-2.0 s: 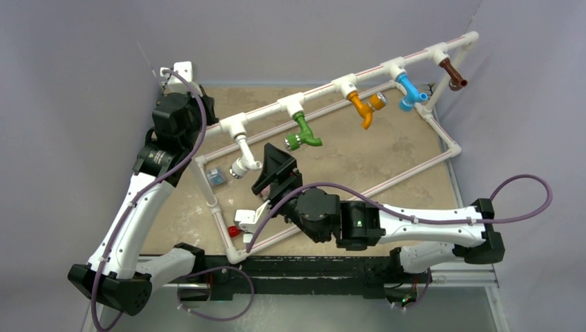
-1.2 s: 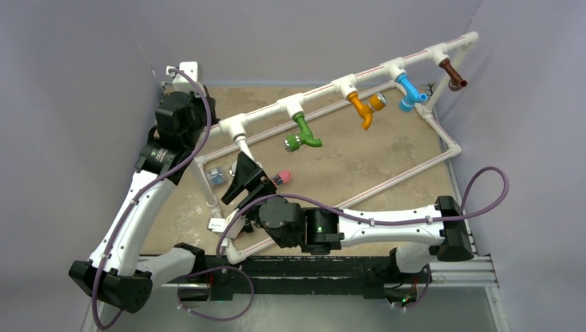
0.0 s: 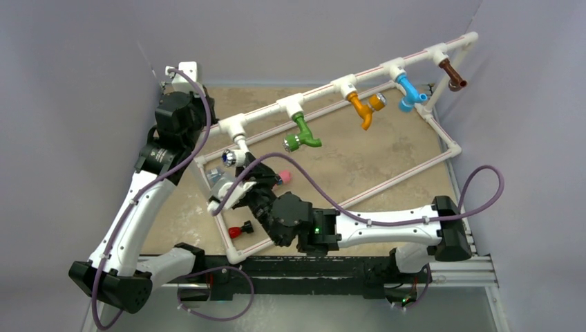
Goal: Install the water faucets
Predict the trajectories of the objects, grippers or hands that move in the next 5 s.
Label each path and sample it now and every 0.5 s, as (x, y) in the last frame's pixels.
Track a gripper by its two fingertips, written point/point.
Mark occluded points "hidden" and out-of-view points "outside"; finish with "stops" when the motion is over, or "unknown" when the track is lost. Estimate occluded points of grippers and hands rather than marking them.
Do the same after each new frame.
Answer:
white faucet: (240, 156) (246, 151) (251, 150) stops
robot's right gripper: (238, 162)/(243, 155) (245, 154)/(252, 151) (247, 150)/(252, 151) (271, 137)/(279, 141) (282, 136)/(301, 128) (273, 143)/(293, 110) (273, 164)/(272, 142) (258, 173)/(248, 157) (252, 171)/(242, 158) (252, 160)/(250, 156) (247, 163)/(251, 156)

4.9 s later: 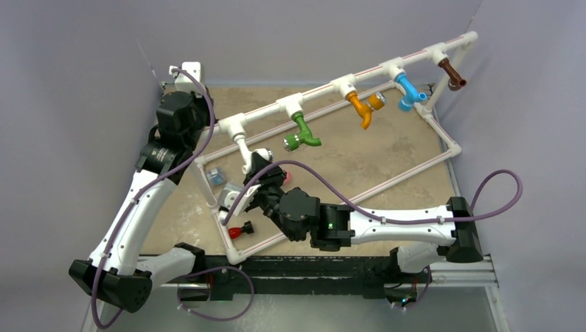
robot's right gripper: (247, 163)/(251, 156) (248, 163)/(248, 163) (248, 167)/(252, 164) (260, 169)/(272, 153) (251, 189)/(260, 163) (243, 174)/(250, 157) (244, 157)/(247, 151) (240, 158)/(249, 149) (242, 144)/(242, 144) (248, 142)/(269, 134) (246, 174)/(268, 146)

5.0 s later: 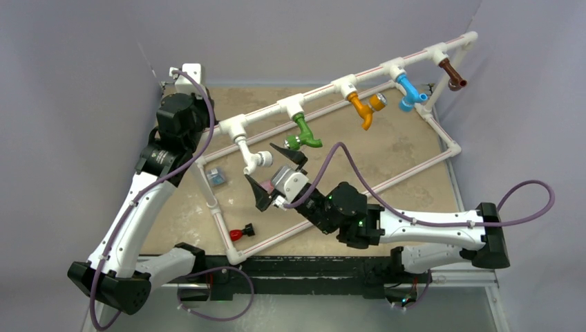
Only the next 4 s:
robot's left gripper: (216, 104)/(216, 104) (216, 104)/(216, 104) (216, 104)/(216, 104) (215, 104)/(215, 104) (217, 105)/(217, 105) (224, 107)/(224, 107) (223, 102)/(223, 102) (195, 91)/(209, 92) (207, 149)/(224, 165)
robot's right gripper: (246, 174)/(268, 146) (239, 172)/(251, 150) (244, 153)/(248, 148) (240, 154)/(249, 146) (236, 162)/(265, 137) (283, 158)/(314, 133) (311, 180)/(336, 162) (305, 208)/(328, 197) (298, 215)/(323, 210)

